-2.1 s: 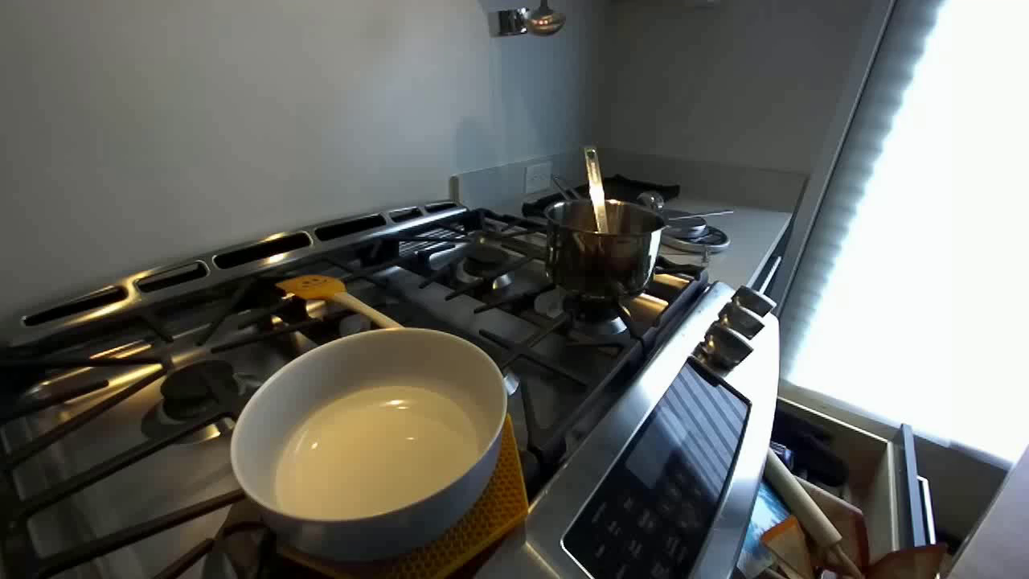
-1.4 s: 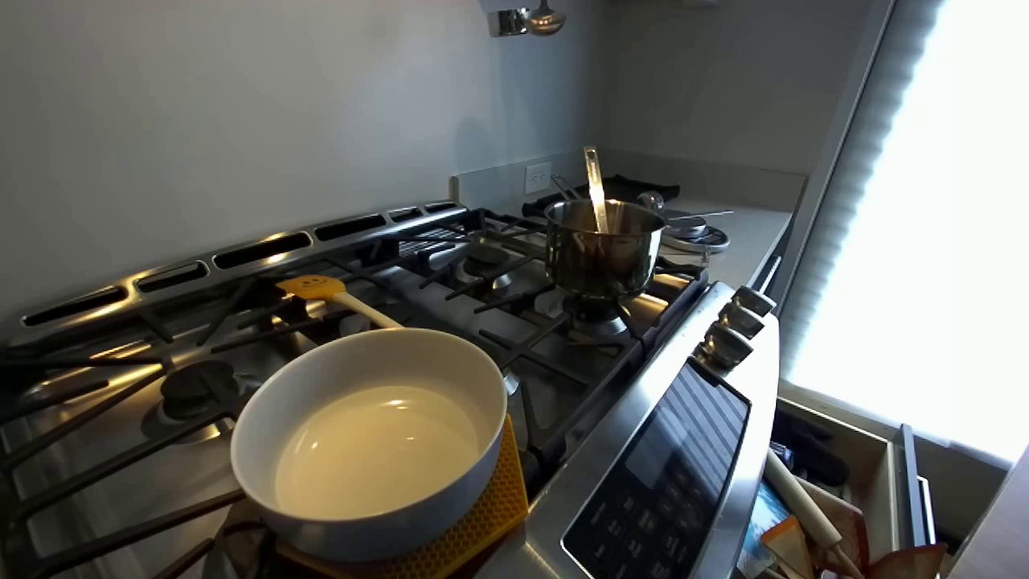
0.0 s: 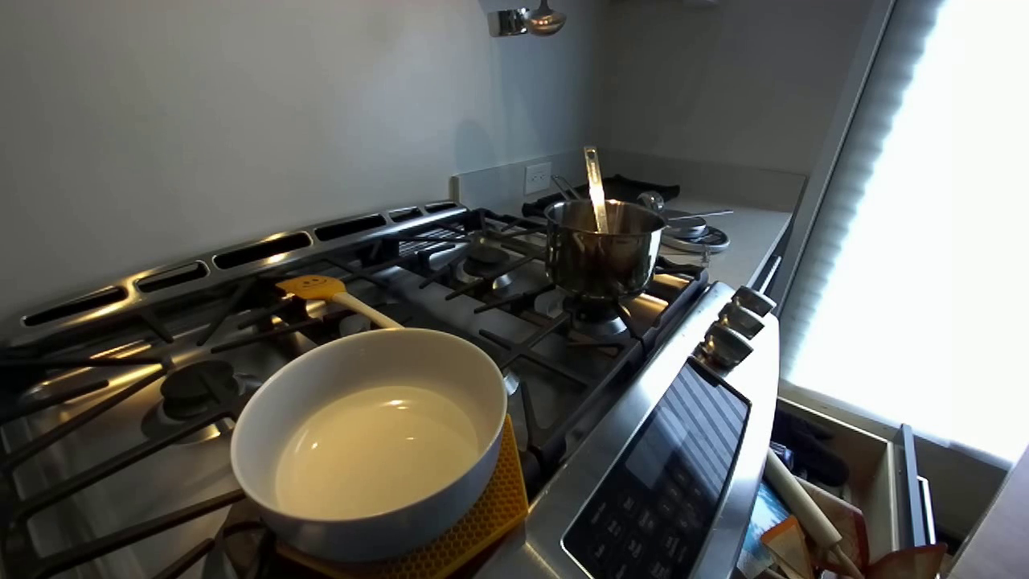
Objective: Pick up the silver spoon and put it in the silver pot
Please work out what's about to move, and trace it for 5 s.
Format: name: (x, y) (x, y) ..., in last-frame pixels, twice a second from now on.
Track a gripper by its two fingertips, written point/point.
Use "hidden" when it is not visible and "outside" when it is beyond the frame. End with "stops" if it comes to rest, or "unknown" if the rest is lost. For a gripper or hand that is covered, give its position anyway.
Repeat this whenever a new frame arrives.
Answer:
gripper: outside outside (818, 31)/(767, 1) (818, 64)/(765, 45) (841, 113)/(794, 110) (823, 135)/(778, 137) (823, 132)/(778, 134) (767, 156)/(735, 154) (708, 169)/(684, 165) (688, 179)/(669, 167) (689, 198)/(675, 184)

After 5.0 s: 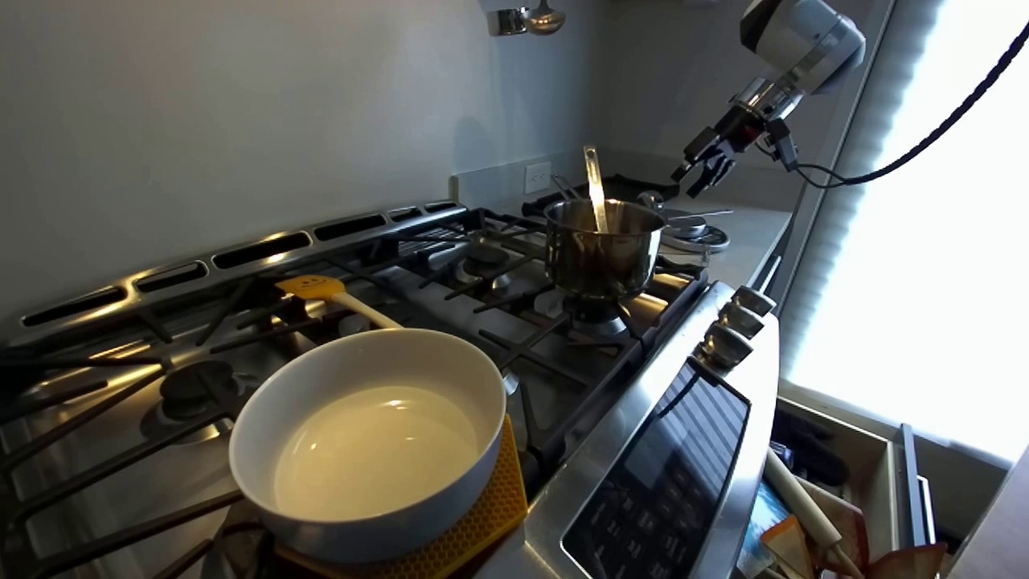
silver long-handled spoon: (682, 211) (682, 211) (682, 211) (682, 211) (682, 211) (683, 214) (684, 222) (686, 230) (684, 241) (680, 251) (680, 251)
gripper: (689, 198)/(675, 184) (676, 199)/(666, 183) (674, 194)/(666, 178) (674, 193)/(665, 177) (663, 197)/(655, 182) (655, 203)/(649, 190) (649, 202)/(648, 199) (647, 197)/(647, 196) (643, 190)/(643, 189) (638, 199)/(633, 189) (627, 205)/(615, 176)

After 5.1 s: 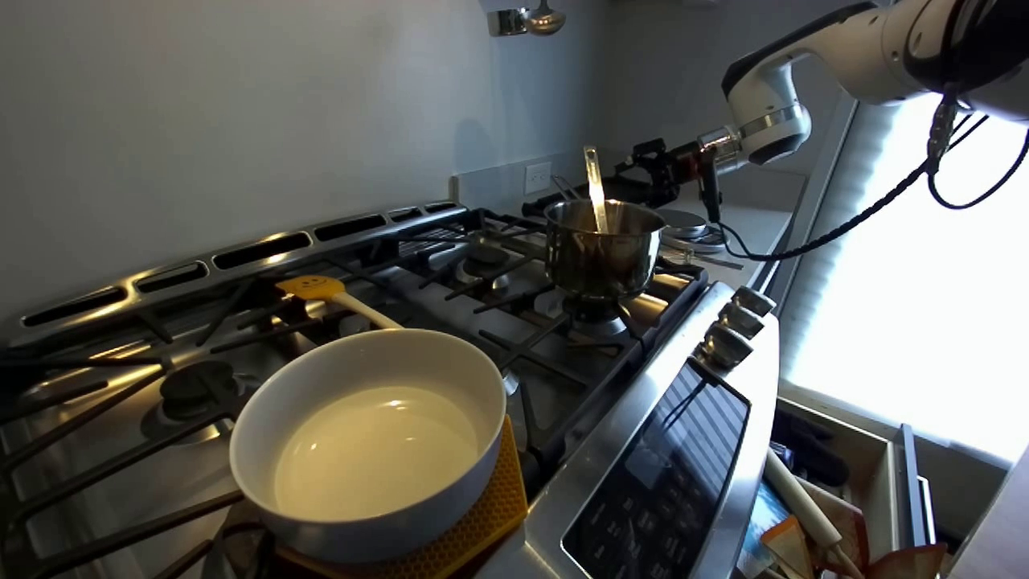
silver long-handled spoon: (680, 251) (680, 251) (680, 251) (680, 251) (680, 251) (680, 251) (678, 250) (665, 244) (653, 216) (675, 172) (691, 140)
gripper: (626, 206)/(614, 176) (626, 209)/(616, 176) (615, 219)/(603, 187) (619, 223)/(606, 191) (609, 227)/(597, 195) (598, 224)/(592, 211) (597, 223)/(595, 220) (595, 203)/(594, 200) (593, 187)/(591, 184) (618, 162)/(617, 159) (630, 140)/(629, 138)

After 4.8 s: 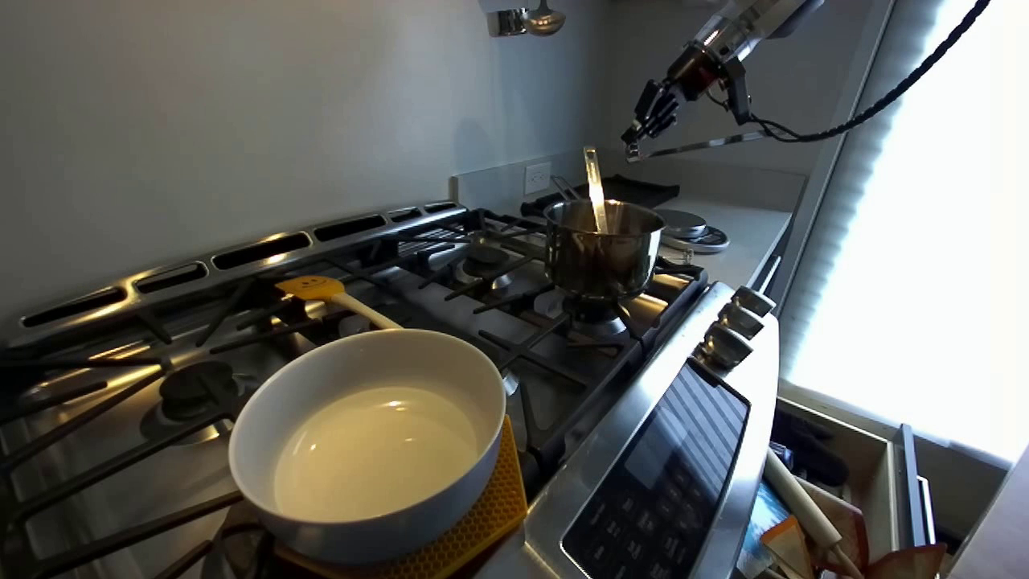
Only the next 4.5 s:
silver long-handled spoon: (688, 146) (695, 129) (711, 124) (729, 130) (729, 141) (685, 159) (644, 181) (633, 207) (630, 216) (630, 216)
gripper: (627, 147)/(625, 145) (630, 136)/(629, 134) (628, 144)/(627, 142) (652, 169)/(651, 167) (656, 189)/(654, 189) (616, 196)/(615, 196) (591, 222)/(590, 222) (583, 218)/(580, 213) (604, 142)/(597, 128) (677, 93)/(681, 77)

